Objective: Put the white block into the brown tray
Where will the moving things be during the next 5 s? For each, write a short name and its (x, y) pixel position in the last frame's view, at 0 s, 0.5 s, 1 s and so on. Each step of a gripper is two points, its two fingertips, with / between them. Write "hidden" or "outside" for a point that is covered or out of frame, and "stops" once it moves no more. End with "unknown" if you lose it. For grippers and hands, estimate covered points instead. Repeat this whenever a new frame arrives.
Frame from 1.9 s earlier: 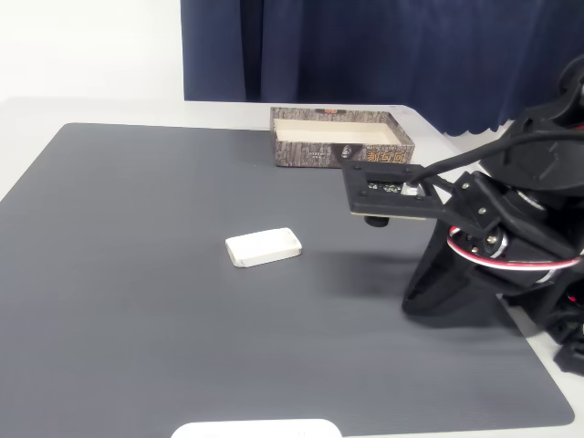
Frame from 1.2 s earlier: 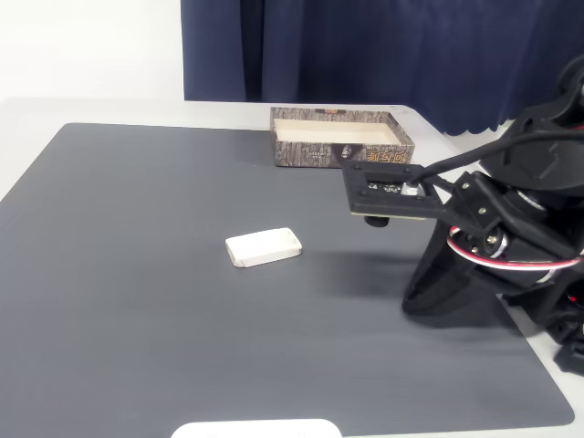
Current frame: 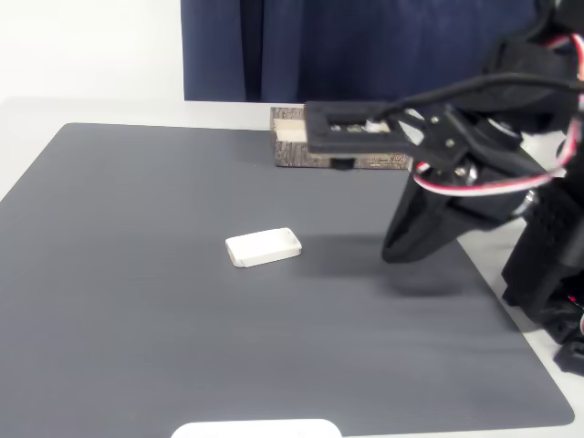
gripper: (393, 260)/(393, 260) (340, 219)/(340, 219) (292, 208)/(292, 208) (283, 215)/(283, 215) (267, 216)/(267, 216) (267, 218)/(267, 218) (269, 218)/(277, 226) (260, 215)/(279, 240) (254, 218)/(274, 246) (255, 229)/(274, 258) (250, 232)/(269, 261)

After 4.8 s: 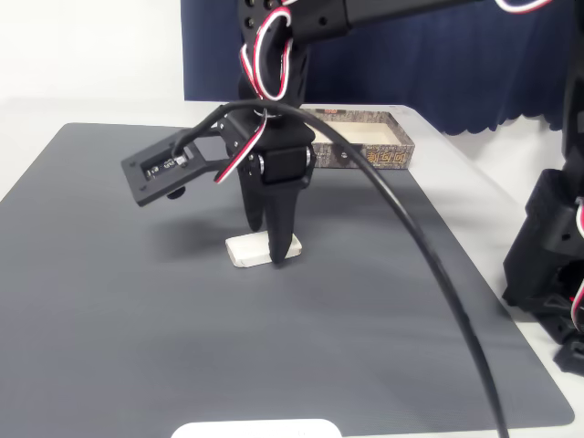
white block: (264, 247) (264, 247) (264, 247) (263, 247) (268, 243) (272, 206) (291, 163) (321, 128) (346, 116) (350, 117) (343, 126)
gripper: (254, 233)/(273, 261) (246, 233)/(265, 262) (248, 238)/(266, 265) (252, 242)/(265, 262) (257, 244)/(267, 260) (265, 208)/(273, 224) (282, 124)/(284, 136) (320, 108)/(318, 117) (346, 111)/(343, 118) (347, 110)/(348, 118) (339, 122)/(342, 131)

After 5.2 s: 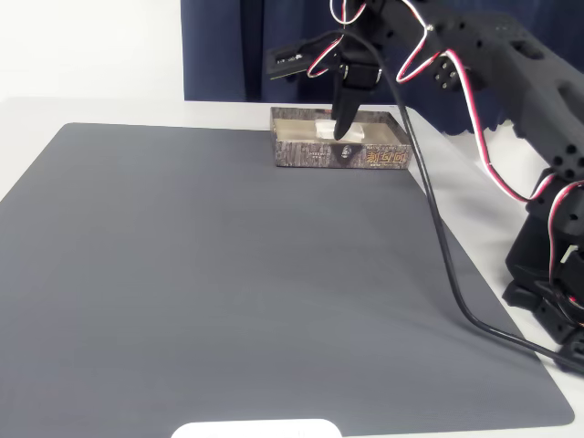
white block: (339, 131) (334, 138) (329, 142) stops
gripper: (336, 126)/(338, 135) (330, 131)/(332, 140) (326, 129)/(330, 146) (323, 125)/(325, 141) (301, 62)/(301, 63) (302, 87)/(302, 87) (319, 131)/(319, 131) (344, 221)/(344, 222) (359, 267)/(359, 267) (388, 297)/(388, 297) (409, 320)/(409, 321)

